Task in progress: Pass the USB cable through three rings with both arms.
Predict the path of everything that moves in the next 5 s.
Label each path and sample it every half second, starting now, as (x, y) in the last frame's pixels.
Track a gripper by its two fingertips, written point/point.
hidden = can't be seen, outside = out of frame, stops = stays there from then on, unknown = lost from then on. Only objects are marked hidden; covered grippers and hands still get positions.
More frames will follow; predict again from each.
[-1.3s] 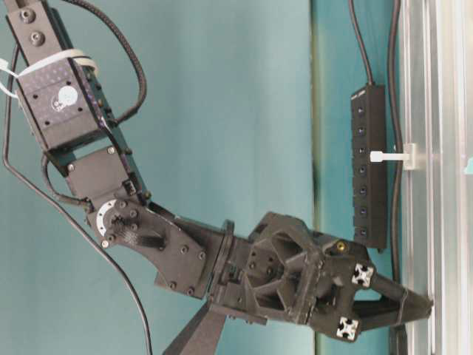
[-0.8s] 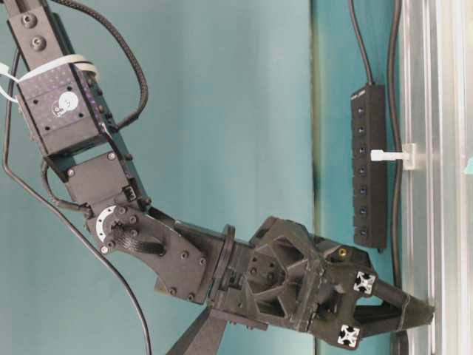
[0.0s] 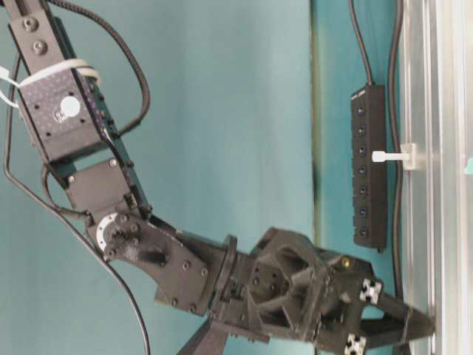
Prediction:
black robot gripper: (433, 329)/(435, 322) (433, 354)/(435, 347) (434, 354)/(435, 353) (434, 354)/(435, 353) (434, 354)/(435, 353) (434, 354)/(435, 353) (433, 354)/(435, 354) (433, 354)/(435, 354) (433, 354)/(435, 354) (434, 354)/(433, 354) (435, 354)/(425, 353)

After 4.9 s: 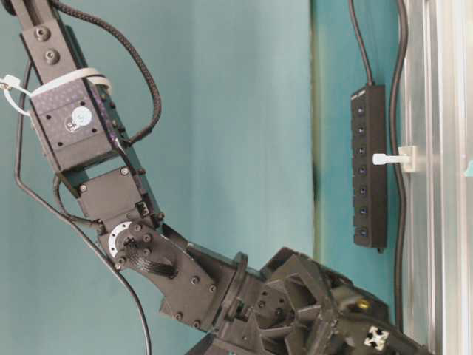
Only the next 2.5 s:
black USB cable: (400, 175) (398, 175) (390, 176) stops
black robot gripper: (437, 354)/(427, 353) (430, 354)/(420, 354) (410, 314)/(413, 306) (359, 269)/(364, 261) (296, 237)/(304, 230) (268, 204)/(278, 197)

